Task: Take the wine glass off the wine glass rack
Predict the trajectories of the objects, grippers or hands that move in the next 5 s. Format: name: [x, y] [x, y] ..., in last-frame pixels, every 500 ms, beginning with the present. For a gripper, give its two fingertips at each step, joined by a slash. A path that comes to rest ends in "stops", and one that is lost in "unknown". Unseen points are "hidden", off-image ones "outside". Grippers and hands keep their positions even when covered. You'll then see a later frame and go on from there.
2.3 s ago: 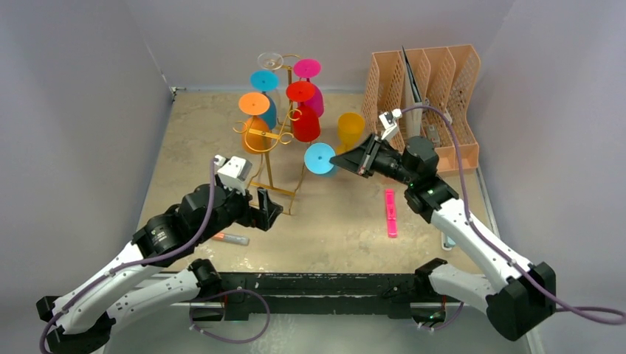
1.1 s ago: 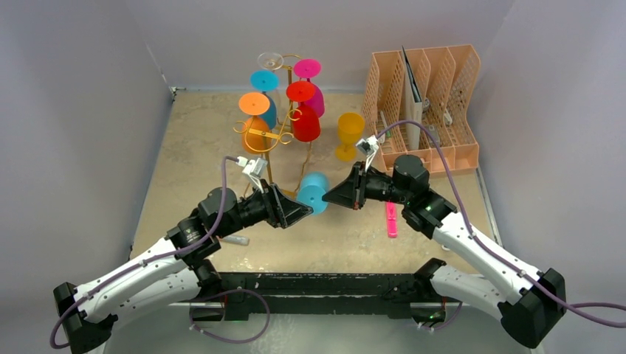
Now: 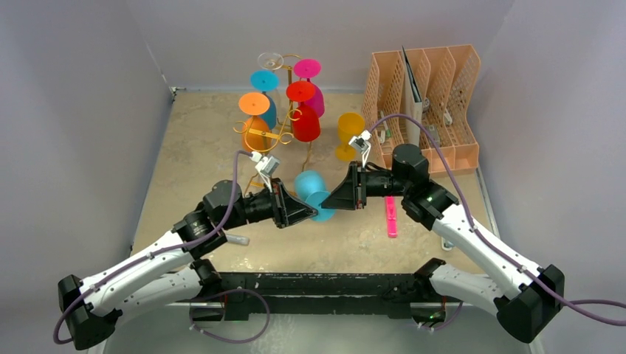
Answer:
light blue wine glass: [313, 194] [317, 195] [312, 188] [312, 195] [315, 207] [318, 215] [321, 218] [323, 219] stops
robot's left gripper: [316, 210]/[317, 210] [319, 208]/[321, 211] [321, 209]/[321, 209] [310, 226]/[311, 227] [306, 249]/[306, 251] [302, 250]/[302, 252] [301, 255]/[301, 257] [298, 256]/[297, 258] [298, 255]/[298, 257] [299, 254]/[299, 256] [300, 247]/[297, 257]
robot's right gripper: [321, 204]/[322, 203] [322, 201]/[322, 201] [321, 200]/[322, 198] [335, 182]/[350, 172] [343, 166]/[354, 179] [338, 175]/[343, 182] [326, 193]/[328, 195] [328, 202]/[327, 202] stops

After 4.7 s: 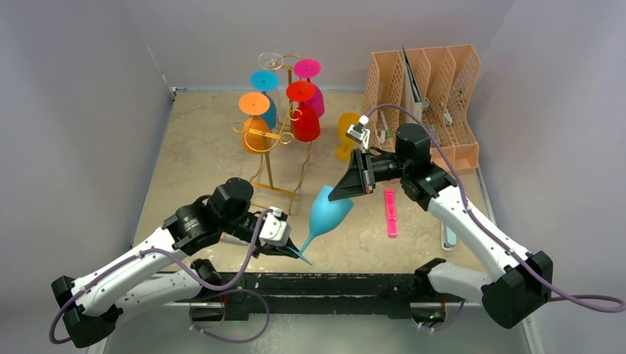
light blue wine glass: [326, 217] [327, 223] [352, 204] [366, 180] [363, 160] [355, 150] [355, 142] [359, 140] [362, 142] [366, 144] [370, 147]
robot's left gripper: [300, 253]/[299, 255] [301, 234]/[296, 262] [291, 216]/[292, 250] [271, 198]/[284, 229] [257, 198]/[275, 226] stops
robot's right gripper: [328, 198]/[328, 198] [329, 204]/[329, 204] [345, 191]/[345, 191] [360, 171]/[360, 171] [349, 158]/[349, 158] [338, 149]/[338, 149] [341, 143]/[341, 143] [345, 140]/[345, 140] [348, 142]/[348, 142] [354, 141]/[355, 141] [347, 143]/[364, 137]

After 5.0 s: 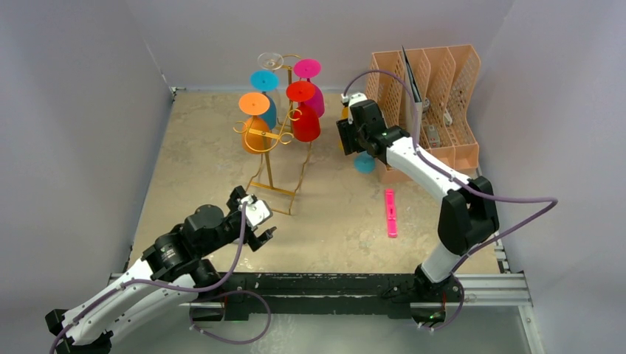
robot's right gripper: [347, 145]/[364, 139] [345, 127]/[366, 124] [326, 112]/[340, 120] [314, 91]/[321, 99] [309, 89]/[313, 94] [308, 89]/[308, 89] [307, 91]/[309, 94] [314, 96]/[316, 98] [309, 91]/[312, 96] [313, 93]/[313, 93] [310, 91]/[310, 91]

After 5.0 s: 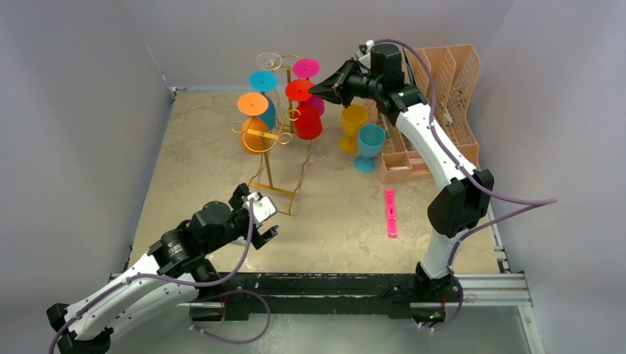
red wine glass: [304, 111] [309, 109] [314, 105] [321, 109] [336, 154] [319, 193] [313, 196] [305, 183] [312, 190] stops
robot's left gripper: [259, 197]/[277, 225] [252, 192]/[274, 219] [246, 190]/[270, 215] [244, 183]/[271, 207] [264, 193]/[286, 211] [295, 197]/[312, 211] [308, 204]/[313, 209] [310, 205]/[310, 206] [317, 211]/[317, 211] [315, 205]/[319, 211] [320, 204]/[321, 205]
robot's right gripper: [310, 91]/[310, 91] [313, 93]/[313, 93] [321, 87]/[321, 87] [329, 95]/[329, 95] [342, 148]/[342, 148] [326, 191]/[326, 191] [324, 192]/[324, 192] stops

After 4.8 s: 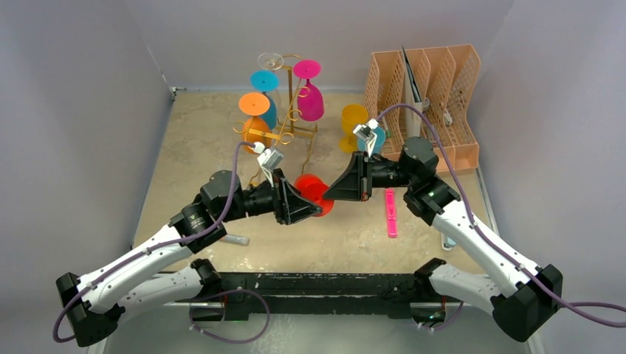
red wine glass: [314, 195] [311, 186] [311, 201] [311, 205] [312, 208] [313, 210] [312, 211] [312, 212] [313, 211] stops
robot's left gripper: [318, 202]/[321, 207] [320, 210]/[320, 211] [306, 239]/[306, 240] [296, 248]/[296, 250] stops
robot's right gripper: [323, 195]/[323, 195] [323, 197]/[323, 192] [339, 176]/[357, 170] [334, 173]/[352, 175] [334, 166]/[349, 168] [324, 166]/[328, 173] [320, 181]/[323, 185] [319, 177]/[326, 179] [315, 187]/[319, 189] [316, 189]/[317, 192] [317, 192]/[317, 192]

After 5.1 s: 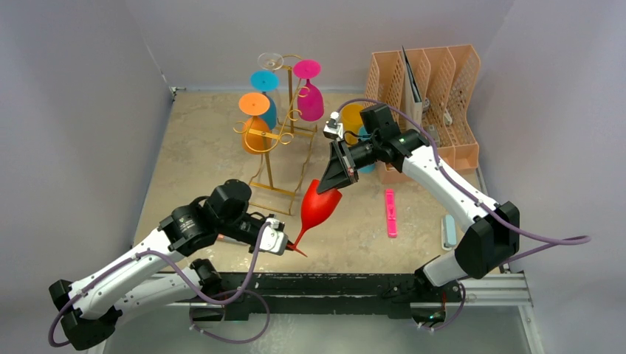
red wine glass: [317, 210] [318, 210] [323, 207] [344, 189] [348, 168] [343, 158] [339, 149] [341, 146] stops
robot's left gripper: [294, 246]/[294, 248] [294, 242]/[292, 246] [296, 226]/[292, 249] [287, 209]/[290, 242] [268, 196]/[282, 225] [264, 194]/[280, 222] stops
robot's right gripper: [317, 192]/[317, 192] [317, 191]/[317, 191] [319, 192]/[319, 192] [345, 179]/[345, 179] [338, 166]/[338, 166] [328, 156]/[328, 156] [327, 151]/[327, 151] [333, 144]/[333, 144] stops

